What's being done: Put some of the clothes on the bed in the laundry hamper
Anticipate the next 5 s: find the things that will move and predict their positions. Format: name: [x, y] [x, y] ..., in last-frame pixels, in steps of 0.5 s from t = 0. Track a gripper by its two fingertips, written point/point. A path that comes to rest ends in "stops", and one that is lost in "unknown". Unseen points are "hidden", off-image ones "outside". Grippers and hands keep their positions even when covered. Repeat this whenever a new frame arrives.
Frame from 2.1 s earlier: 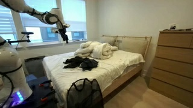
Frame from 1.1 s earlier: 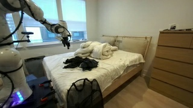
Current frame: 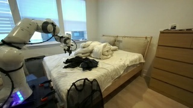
large black garment: [75, 63] [75, 63] [75, 63] [75, 63] [75, 63] [75, 62] [75, 59] [75, 56] [73, 54] [71, 52] [70, 51]
gripper: [70, 55]/[66, 53] [71, 60]/[67, 58] [73, 63]/[69, 63] [73, 65]/[69, 65] [74, 65]/[71, 64] [73, 64]/[73, 64] [73, 59]/[73, 59] [71, 49]/[71, 49] [69, 40]/[68, 40] [67, 37]/[67, 37] [67, 36]/[67, 36]

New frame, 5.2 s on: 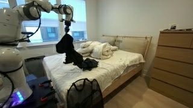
large black garment: [69, 51] [64, 52] [58, 54] [60, 55] [67, 56] [71, 60] [75, 65] [78, 71] [83, 94] hidden hidden
gripper: [66, 36]/[66, 35] [62, 34]/[62, 34] [54, 34]/[54, 34] [52, 32]/[52, 32] [59, 30]/[59, 30] [64, 34]/[64, 34] [68, 39]/[69, 39] [72, 44]/[72, 44] [72, 46]/[74, 45] [71, 46]/[73, 43] [70, 50]/[69, 47]

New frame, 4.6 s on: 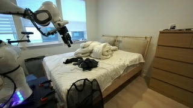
gripper: [71, 47]/[72, 44] [70, 51]/[69, 48] [69, 54]/[67, 51] [67, 56]/[64, 54] [68, 58]/[64, 56] [70, 60]/[66, 58] [72, 60]/[69, 58] [73, 59]/[69, 58] [75, 60]/[72, 60] [76, 62]/[72, 61] [75, 64]/[71, 63]

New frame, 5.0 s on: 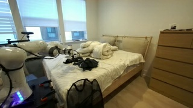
gripper: [75, 64]/[71, 63] [76, 64]/[72, 63] [77, 64]/[73, 64] [77, 65]/[73, 64] [76, 65]/[73, 65] [75, 65]/[75, 65] [74, 63]/[74, 63] [74, 58]/[74, 58] [75, 56]/[74, 56] [75, 55]/[72, 55] [76, 55]/[72, 55]

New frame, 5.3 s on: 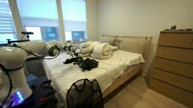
gripper: [77, 57]/[73, 57] [77, 58]/[73, 58] [76, 61]/[72, 60] [76, 63]/[72, 62] [76, 64]/[72, 63] [75, 64]/[73, 64] [75, 64]/[75, 64] [74, 58]/[74, 58] [75, 51]/[75, 51] [79, 51]/[79, 51] [79, 57]/[77, 56]

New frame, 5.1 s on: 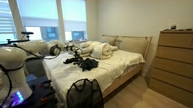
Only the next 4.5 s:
gripper: [79, 58]/[76, 58] [78, 62]/[74, 61] [75, 64]/[71, 63] [75, 64]/[71, 63] [76, 65]/[72, 63] [76, 65]/[72, 64] [77, 64]/[73, 63] [76, 64]/[75, 64] [76, 64]/[75, 64] [77, 57]/[77, 57]

